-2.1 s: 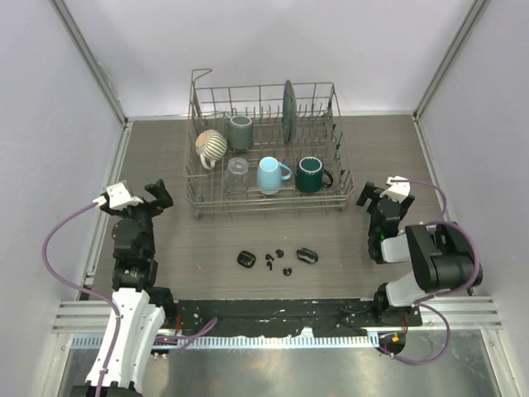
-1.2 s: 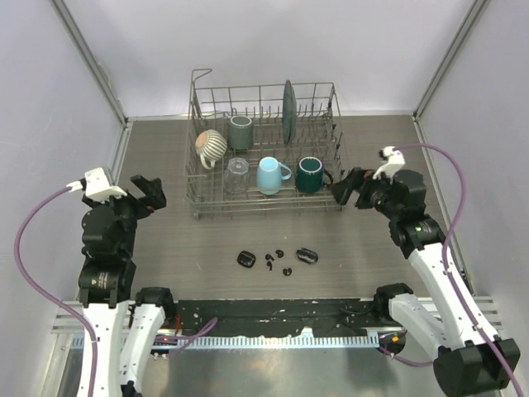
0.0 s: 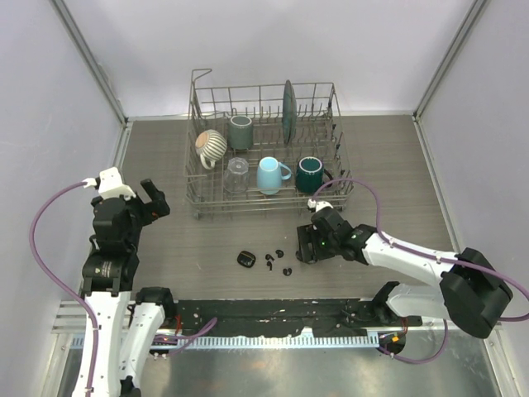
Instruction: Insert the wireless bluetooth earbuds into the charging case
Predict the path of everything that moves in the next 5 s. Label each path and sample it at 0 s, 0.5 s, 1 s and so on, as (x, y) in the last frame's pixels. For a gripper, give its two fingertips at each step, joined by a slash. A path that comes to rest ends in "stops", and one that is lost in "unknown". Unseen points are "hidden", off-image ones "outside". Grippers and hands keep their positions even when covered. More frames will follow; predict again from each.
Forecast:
black oval charging case: (307, 256) hidden hidden hidden hidden hidden (298, 234) (305, 222) (311, 216) (302, 221) (284, 233)
robot's left gripper: (131, 204)/(162, 192) (131, 204)/(162, 193) (132, 204)/(163, 193) (132, 204)/(163, 193) (132, 204)/(163, 193) (132, 204)/(163, 193) (131, 194)/(163, 185) (156, 175)/(185, 175) (163, 176)/(192, 181) (178, 177)/(202, 182) (200, 193)/(218, 200)
robot's right gripper: (300, 256)/(322, 250) (297, 260)/(317, 253) (300, 262)/(319, 255) (302, 261)/(317, 255) (303, 261)/(317, 256) (305, 263)/(317, 258) (296, 243)/(307, 237) (298, 227)/(310, 219) (308, 221)/(319, 212) (298, 229)/(308, 219) (283, 241)/(291, 227)

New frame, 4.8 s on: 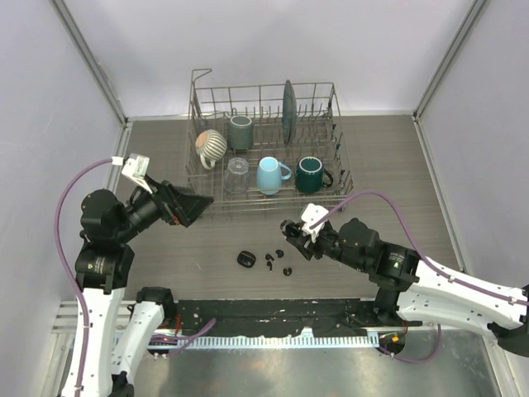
black oval charging case: (290, 229) (270, 241) (278, 232) (282, 229) (278, 226) (255, 214) (258, 215) (255, 214) (259, 208) (260, 205) (261, 202)
robot's left gripper: (194, 190)/(213, 197) (239, 213)/(257, 222) (260, 221)/(277, 231) (275, 224)/(284, 230) (280, 226)/(284, 229) (253, 212)/(257, 215) (255, 212)/(259, 217) (252, 211)/(256, 217) (261, 206)/(265, 211) (262, 202)/(266, 207) (261, 199)/(265, 205)
robot's right gripper: (288, 237)/(296, 224) (268, 250)/(275, 236) (273, 238)/(283, 225) (276, 236)/(286, 224) (277, 237)/(288, 224) (298, 227)/(325, 213) (289, 201)/(315, 196) (286, 193)/(294, 204) (273, 195)/(275, 210) (267, 195)/(266, 210) (267, 196)/(265, 206)

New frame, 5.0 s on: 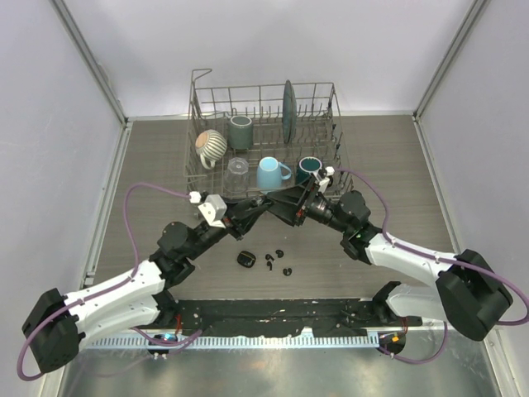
robot's left gripper: (261, 199)/(265, 205) (259, 199)/(267, 208) (265, 202)/(269, 206) (267, 203)/(271, 208) (265, 202)/(270, 208) (264, 199)/(272, 210) (265, 198)/(273, 209) (267, 199)/(274, 209) (268, 199)/(275, 209) (270, 201)/(274, 208) (265, 201)/(270, 207)

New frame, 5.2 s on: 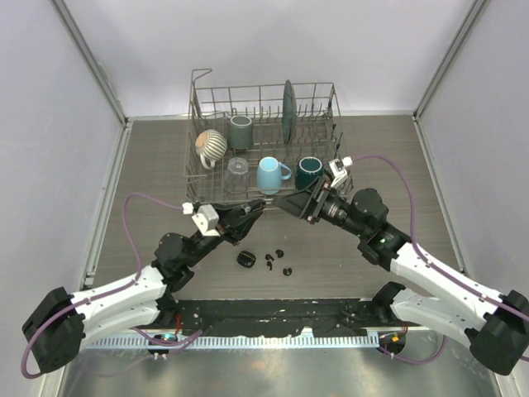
black oval charging case: (254, 207) (255, 208) (259, 212) (259, 211) (260, 214) (258, 215) (255, 211) (258, 211) (258, 208) (253, 208) (241, 211)
robot's left gripper: (255, 203)/(261, 210) (257, 205)/(262, 212) (262, 208)/(267, 215) (263, 208)/(267, 215) (266, 217)/(270, 225) (261, 212)/(265, 220) (259, 210)/(263, 217) (262, 208)/(266, 216) (262, 207)/(267, 215) (253, 205)/(258, 213) (238, 209)/(244, 216)
robot's right gripper: (273, 201)/(282, 204) (266, 214)/(280, 212) (264, 214)/(277, 212) (264, 213)/(275, 212) (266, 202)/(275, 203) (270, 201)/(280, 201) (265, 208)/(272, 210) (260, 209)/(261, 212) (262, 208)/(262, 210) (271, 212)/(278, 214) (300, 245)/(306, 247)

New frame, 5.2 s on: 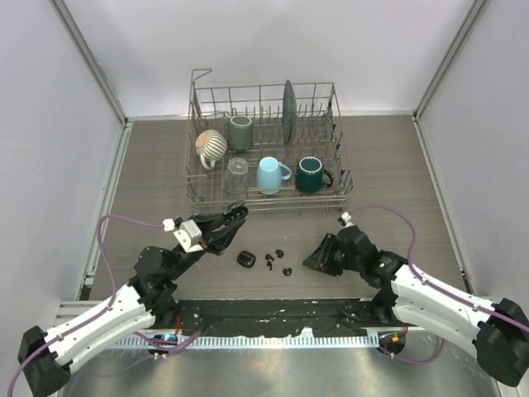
black oval charging case: (236, 213) (237, 213) (237, 213) (234, 214) (231, 214) (232, 214) (232, 214) (236, 215) (249, 220) (260, 226) (265, 230)
black earbud: (279, 253) (279, 253) (279, 253) (279, 253) (279, 253) (279, 254) (278, 253) (276, 238) (272, 230) hidden hidden
robot's left gripper: (239, 211)/(244, 218) (241, 212)/(247, 219) (240, 212)/(245, 219) (235, 213)/(240, 220) (234, 213)/(240, 220) (234, 213)/(240, 220) (235, 213)/(240, 220) (238, 214)/(244, 221) (252, 222)/(257, 230) (265, 227)/(268, 235) (273, 232)/(275, 241)
robot's right gripper: (304, 263)/(310, 266) (296, 271)/(301, 275) (287, 250)/(294, 252) (285, 249)/(291, 250) (281, 251)/(287, 251) (279, 252)/(284, 252) (279, 252)/(279, 252) (278, 236)/(278, 236) (272, 213)/(272, 213) (269, 230)/(269, 230) (269, 228)/(269, 228)

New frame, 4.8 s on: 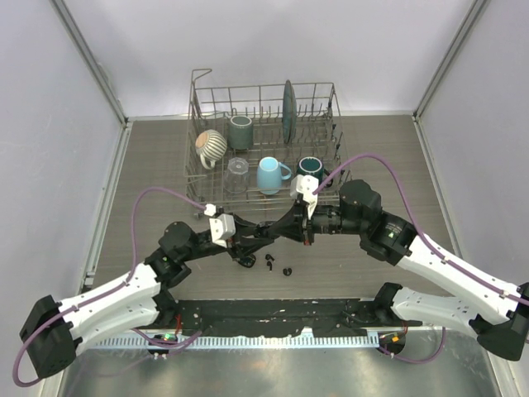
black oval charging case: (264, 229) (266, 232) (265, 232) (263, 228) (260, 222) (249, 218) (238, 214) stops
robot's left gripper: (271, 230)/(273, 239) (274, 234)/(275, 243) (274, 234)/(275, 243) (270, 229)/(272, 238) (265, 222)/(267, 230) (248, 212)/(253, 220) (241, 212)/(246, 220) stops
robot's right gripper: (269, 229)/(269, 229) (267, 231)/(267, 231) (266, 231)/(266, 230) (262, 233)/(263, 227) (269, 236)/(273, 217) (285, 218)/(295, 211) (297, 271)/(303, 272) (287, 274)/(291, 272) (286, 273)/(290, 270) (282, 276)/(287, 272) (281, 271)/(286, 266)

